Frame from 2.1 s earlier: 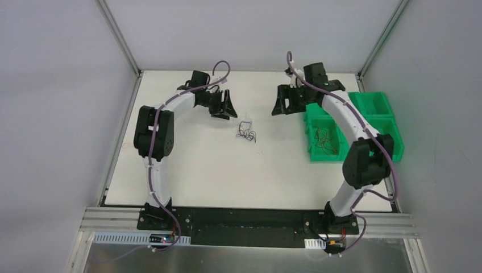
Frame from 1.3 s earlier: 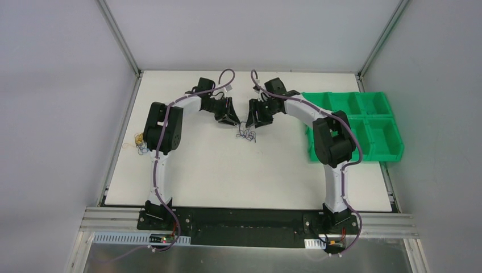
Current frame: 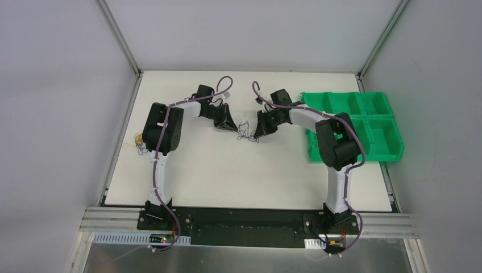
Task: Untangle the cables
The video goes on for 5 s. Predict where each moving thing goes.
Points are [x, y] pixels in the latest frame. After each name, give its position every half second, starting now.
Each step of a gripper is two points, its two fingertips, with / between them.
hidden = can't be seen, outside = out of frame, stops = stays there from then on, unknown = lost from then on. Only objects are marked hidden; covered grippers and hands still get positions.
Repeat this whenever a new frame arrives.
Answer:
dark purple cable: [248, 133] [260, 138] [282, 147] [285, 151] [247, 135] [202, 116] [195, 113] [197, 114] [221, 133] [243, 150] [241, 150]
white cable: [244, 126] [218, 127] [221, 130] [195, 88] [191, 70] [188, 51] [215, 67] [232, 86] [247, 85] [260, 84] [277, 79]
robot's left gripper: [237, 128]/[237, 128] [197, 120]/[197, 119] [178, 109]/[179, 108] [157, 60]/[158, 60] [144, 30]/[144, 30] [167, 13]/[167, 13] [223, 49]/[223, 49] [240, 57]/[240, 57] [196, 76]/[207, 77] [224, 132]/[235, 134] [239, 148]/[241, 149]
robot's right gripper: [255, 136]/[255, 136] [276, 143]/[276, 143] [294, 150]/[294, 150] [295, 156]/[296, 156] [297, 159]/[299, 158] [272, 127]/[284, 122] [230, 72]/[242, 59] [230, 81]/[230, 81] [251, 67]/[251, 67] [256, 71]/[256, 71] [275, 56]/[275, 56]

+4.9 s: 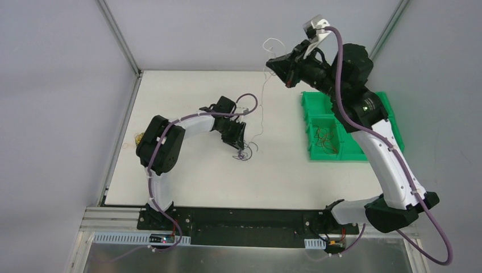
dark purple cable: [244, 152] [222, 136] [215, 135] stops
white cable: [267, 81] [350, 57] [355, 69] [342, 59] [340, 77] [331, 73] [331, 73] [331, 73] [332, 68] [344, 74] [337, 81]
robot's left gripper: [239, 148]/[243, 149] [216, 137]/[216, 137] [208, 136]/[208, 136] [210, 138]/[210, 138] stops
robot's right gripper: [268, 61]/[268, 61] [356, 25]/[356, 25] [360, 29]/[360, 29] [351, 28]/[351, 28] [365, 17]/[365, 17] [356, 19]/[356, 19] [366, 11]/[366, 11] outside outside outside [357, 26]/[357, 26]

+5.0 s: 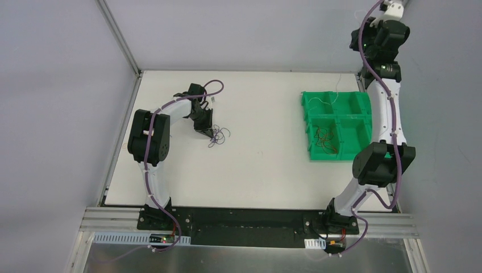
dark purple cable: [218, 136] [218, 136] [218, 136] [218, 136] [222, 137] [232, 142] [233, 143] [232, 143] [232, 142] [238, 136] [252, 122]
white cable: [336, 81] [322, 91] [321, 97] [319, 103] stops
robot's left gripper: [212, 137]/[212, 137] [212, 137]/[212, 137] [212, 137]/[213, 137] [212, 137]/[212, 137] [218, 139]/[218, 139] [221, 143]/[226, 141] [221, 147]/[225, 143] [228, 141]/[230, 138] [232, 142]/[234, 141] [232, 130]/[233, 130] [233, 103]/[233, 103]
robot's right gripper: [354, 32]/[354, 32] [329, 63]/[329, 63] [321, 88]/[321, 88] [318, 104]/[318, 104] [313, 99]/[325, 102] [283, 102]/[293, 102] [238, 135]/[246, 135] [234, 139]/[238, 139] [237, 141]/[238, 141] [247, 134]/[247, 134] [271, 125]/[271, 125]

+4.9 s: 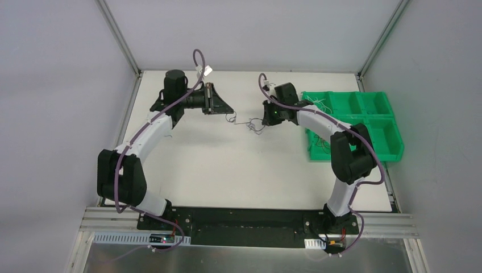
dark purple cable: [249, 124] [267, 112] [294, 91] [322, 72] [345, 73] [357, 83] [351, 96] [344, 108] stops
blue cable: [152, 142] [152, 142] [152, 142] [152, 142] [152, 142] [152, 142] [152, 142] [152, 142] [152, 142] [188, 132] [242, 152]
yellow cable: hidden hidden hidden [144, 139] [144, 139] [144, 139] [144, 139] [144, 139] [144, 139] [181, 132] [242, 152]
robot's left gripper: [234, 110]/[234, 110] [225, 87]/[225, 87] [224, 89]/[227, 89] [226, 101]/[233, 101] [225, 104]/[236, 103] [224, 106]/[236, 104] [221, 108]/[233, 106] [194, 110]/[208, 106] [127, 141]/[147, 137] [169, 141]/[171, 141] [223, 143]/[230, 147]
robot's right gripper: [263, 123]/[263, 123] [274, 123]/[274, 123] [288, 82]/[288, 82] [335, 66]/[335, 66] [362, 59]/[362, 59] [369, 78]/[369, 78] [367, 85]/[367, 85] [359, 89]/[366, 95] [317, 87]/[333, 92] [307, 92]/[323, 96] [300, 102]/[313, 105]

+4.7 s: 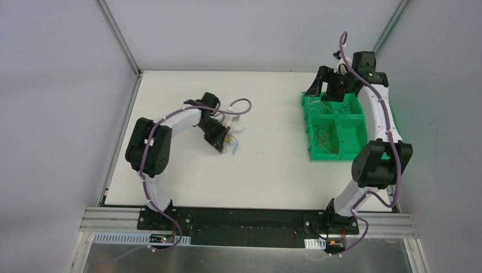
blue cable: [233, 142] [248, 159] [260, 173] [254, 164] [241, 131] [243, 115] [245, 87] [249, 73] [284, 68] [348, 81] [384, 94]
yellow cable: [227, 140] [251, 160] [272, 178] [267, 172] [244, 146] [249, 137] [256, 116] [235, 129] [226, 140] stops
small black cable: hidden hidden [273, 177] [268, 170] [240, 141] [244, 135] [252, 120] [231, 135] [223, 147] stops
robot's left gripper: [221, 150]/[221, 150] [222, 136]/[229, 139] [210, 136]/[218, 132] [206, 137]/[214, 132] [227, 130]/[234, 129] [217, 124]/[224, 120] [233, 114]/[240, 107] [243, 130]/[243, 130] [218, 131]/[226, 125] [215, 129]/[225, 123] [212, 124]/[224, 120]
robot's right gripper: [306, 95]/[321, 99] [285, 128]/[294, 129] [274, 171]/[282, 164] [264, 160]/[264, 160] [247, 138]/[247, 138] [251, 107]/[251, 107] [247, 86]/[247, 86] [250, 67]/[250, 67] [276, 62]/[276, 62] [359, 75]/[359, 75] [385, 86]/[385, 86]

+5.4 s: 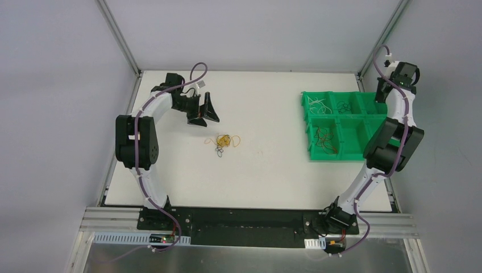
robot's left gripper: [208, 124]/[220, 120] [208, 126]/[220, 122] [207, 127]/[219, 123] [209, 129]/[219, 126] [220, 135]/[223, 134] [222, 133]/[226, 133] [223, 138]/[228, 138] [221, 139]/[228, 138] stops
robot's right gripper: [380, 99]/[380, 99] [364, 110]/[364, 110] [365, 105]/[368, 105] [341, 91]/[359, 91] [268, 119]/[277, 120] [243, 132]/[248, 134] [230, 138]/[235, 139] stops

